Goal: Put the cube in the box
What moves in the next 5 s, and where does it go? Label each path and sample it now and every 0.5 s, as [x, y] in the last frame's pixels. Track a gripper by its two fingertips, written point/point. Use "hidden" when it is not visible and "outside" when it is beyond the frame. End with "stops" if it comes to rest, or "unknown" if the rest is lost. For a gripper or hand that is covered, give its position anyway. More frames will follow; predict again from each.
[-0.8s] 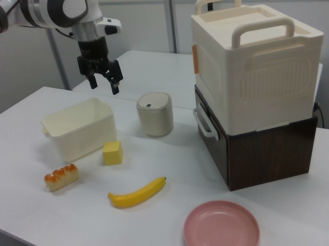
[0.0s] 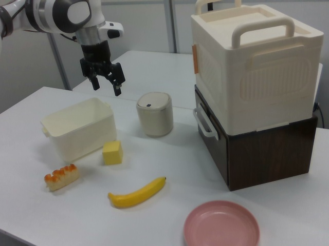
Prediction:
yellow cube: [113, 153] [113, 153] [113, 153] [113, 153] [113, 153] [112, 152] [112, 152] [112, 152] [112, 150] [101, 133] [91, 115]
gripper: [118, 95]/[98, 90] [120, 94]/[99, 90] [121, 93]/[99, 89] [119, 95]/[94, 95] [115, 108]/[90, 111] [126, 137]/[102, 141] [127, 148]/[105, 152] [126, 146]/[103, 150] [118, 148]/[98, 152] [116, 148]/[105, 151] [106, 110]/[94, 112]

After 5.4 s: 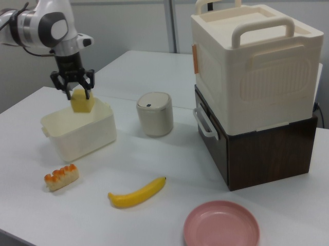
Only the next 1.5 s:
gripper: [88, 99]/[71, 100] [89, 96]/[66, 96] [111, 87]/[90, 84] unknown

